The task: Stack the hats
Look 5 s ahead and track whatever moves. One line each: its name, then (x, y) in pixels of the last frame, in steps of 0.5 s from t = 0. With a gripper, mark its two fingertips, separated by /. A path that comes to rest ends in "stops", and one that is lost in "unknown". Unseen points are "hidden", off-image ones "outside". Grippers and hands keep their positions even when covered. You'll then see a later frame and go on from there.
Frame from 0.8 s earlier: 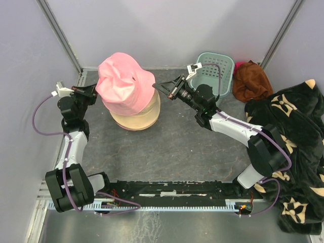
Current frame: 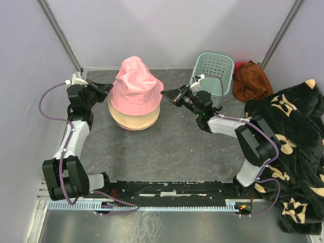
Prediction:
pink bucket hat: (137, 88) (137, 90) (137, 93) (135, 97) (134, 100) stops
robot's left gripper: (112, 85)/(112, 85) (112, 92)/(112, 92) (111, 95)/(111, 95) (111, 98)/(111, 98) (110, 99)/(110, 99) (110, 102)/(110, 102) (110, 101)/(110, 101) (110, 102)/(110, 102) (108, 115)/(108, 115) (93, 113)/(96, 107) (88, 113)/(92, 107)
robot's right gripper: (162, 92)/(162, 92) (161, 96)/(161, 96) (162, 96)/(162, 96) (160, 103)/(160, 103) (158, 106)/(158, 106) (157, 105)/(157, 105) (156, 105)/(156, 105) (156, 105)/(156, 105) (162, 115)/(165, 115) (171, 106)/(178, 106) (209, 97)/(227, 100)

